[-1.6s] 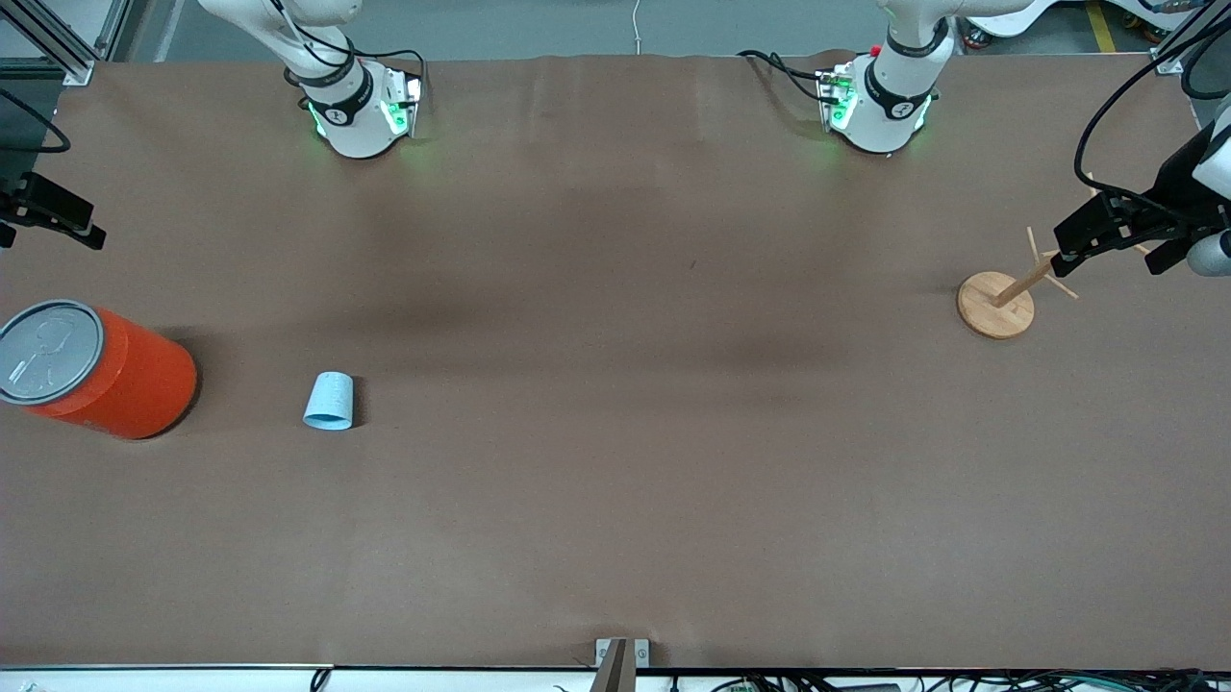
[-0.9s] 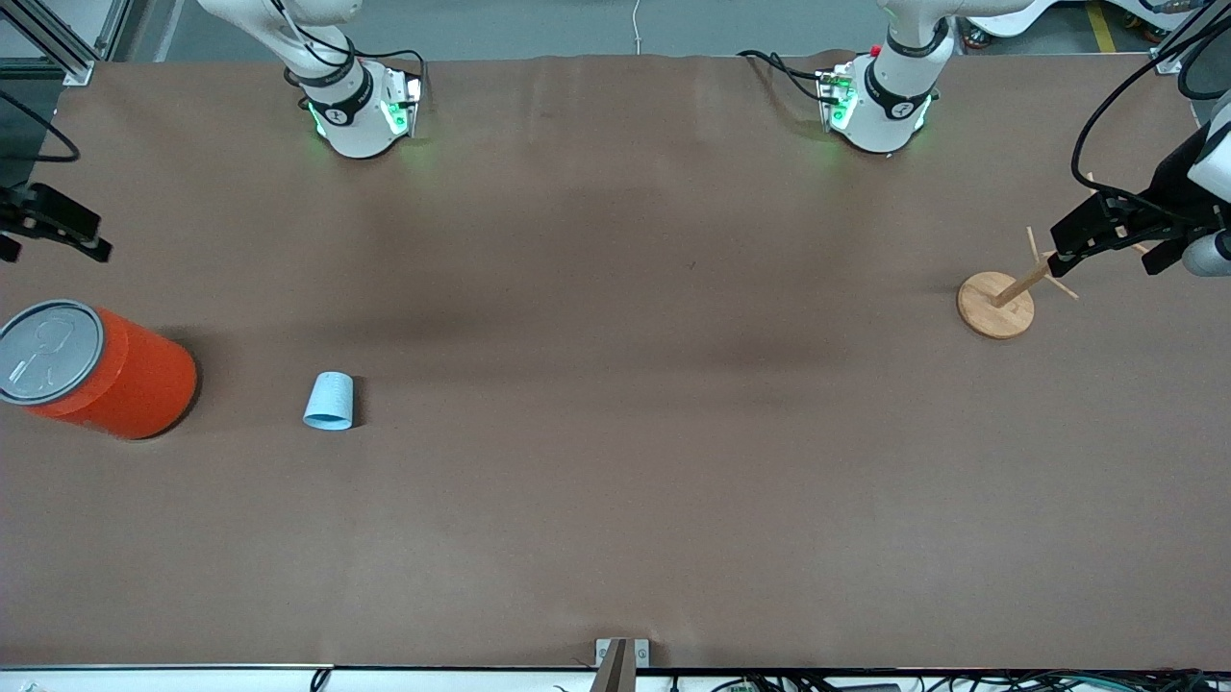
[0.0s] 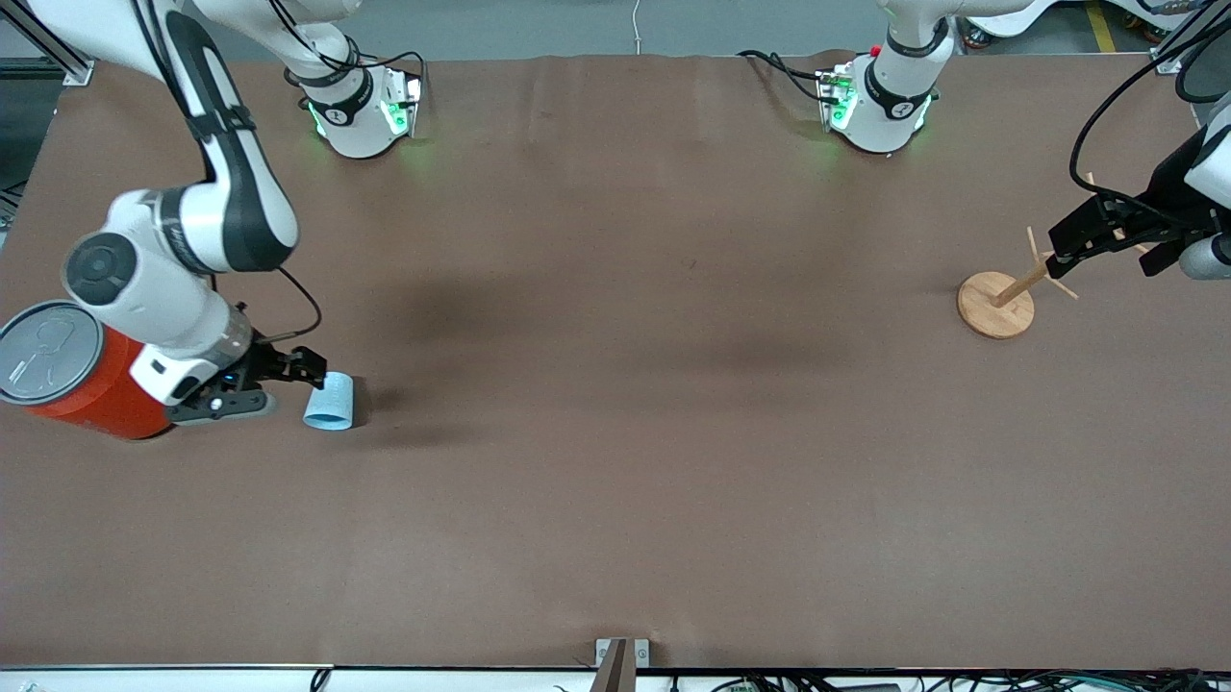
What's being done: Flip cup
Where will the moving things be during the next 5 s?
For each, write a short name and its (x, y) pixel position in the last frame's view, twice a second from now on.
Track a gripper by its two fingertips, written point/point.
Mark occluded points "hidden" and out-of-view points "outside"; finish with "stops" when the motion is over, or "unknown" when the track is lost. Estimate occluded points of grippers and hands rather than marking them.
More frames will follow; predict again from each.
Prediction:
light blue cup: (329, 400) (329, 400) (329, 400) (330, 401) (331, 406) (357, 412) (414, 418) (476, 424) (537, 429) (572, 427) (597, 423)
robot's left gripper: (1053, 271)/(1139, 270) (1055, 272)/(1141, 270) (1055, 272)/(1141, 270) (1055, 272)/(1141, 270) (1055, 272)/(1141, 270) (1055, 272)/(1141, 270) (1056, 272)/(1142, 270) (1057, 272)/(1142, 270) (1057, 272)/(1142, 270) (1038, 288)/(1121, 286) (999, 315)/(1076, 315)
robot's right gripper: (258, 392)/(317, 384) (295, 409)/(347, 399) (296, 404)/(347, 395) (306, 412)/(354, 403) (312, 415)/(349, 409) (332, 422)/(368, 412) (428, 412)/(463, 388) (520, 413)/(543, 382) (552, 443)/(561, 408) (584, 453)/(587, 419) (609, 440)/(609, 407)

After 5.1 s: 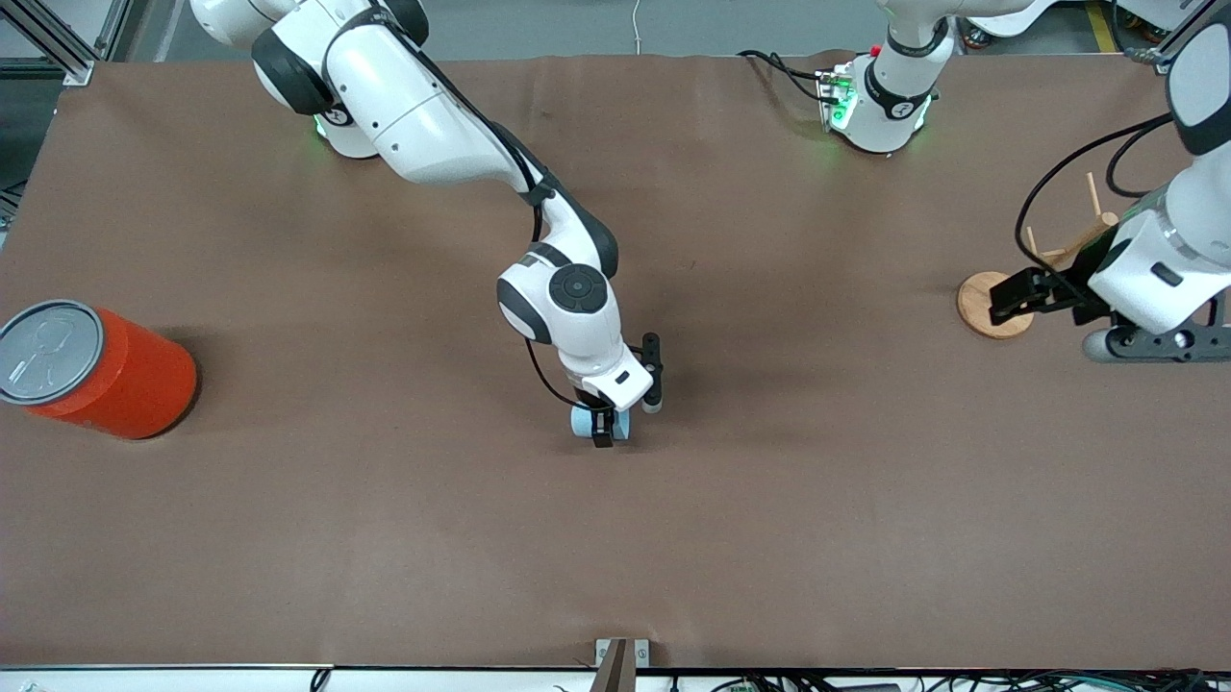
light blue cup: (600, 423) (600, 425) (600, 427) (600, 429) (600, 424) (600, 420) (600, 413) (600, 407) (600, 404) (598, 404) (628, 422)
robot's left gripper: (993, 320)/(1069, 320) (928, 369)/(990, 372) (853, 398)/(901, 400) (781, 411)/(822, 411) (703, 417)/(741, 420) (656, 415)/(685, 420) (636, 406)/(658, 412) (611, 393)/(628, 398) (592, 385)/(607, 388) (593, 390)/(597, 391) (603, 402)/(604, 403)
robot's right gripper: (608, 441)/(608, 407) (601, 446)/(602, 409) (599, 453)/(601, 406) (563, 437)/(574, 383) (410, 447)/(446, 389) (194, 417)/(254, 369) (111, 359)/(181, 334) (98, 305)/(171, 295) (69, 299)/(145, 303) (5, 293)/(85, 303) (31, 298)/(109, 306)

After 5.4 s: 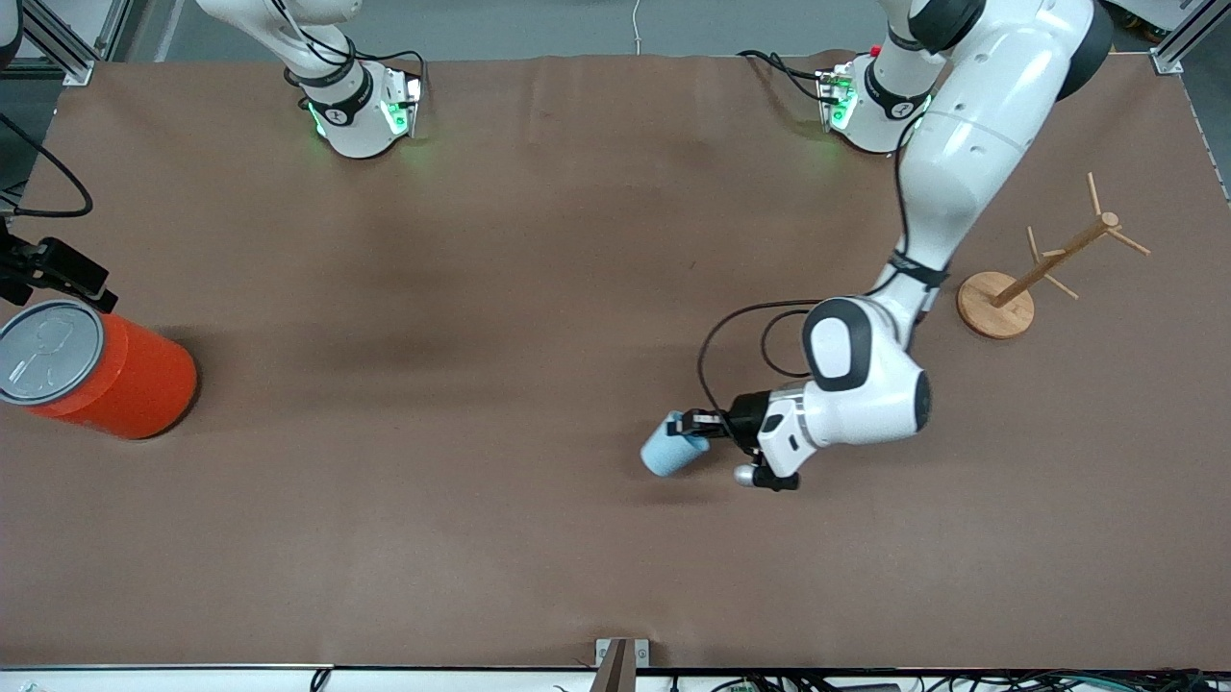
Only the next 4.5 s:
light blue cup: (673, 444) (794, 456) (856, 439) (917, 422) (928, 414) (919, 408) stops
robot's left gripper: (668, 430)/(669, 431) (783, 437)/(784, 437) (875, 420)/(876, 420) (914, 399)/(916, 400) (912, 396)/(914, 396) (896, 392)/(905, 394) (883, 400)/(932, 412) (927, 415)/(991, 429) (1021, 373)/(1110, 386) (1116, 292)/(1214, 297)
robot's right gripper: (30, 299)/(109, 306) (30, 298)/(109, 305) (60, 274)/(139, 277) (52, 258)/(132, 261) stops

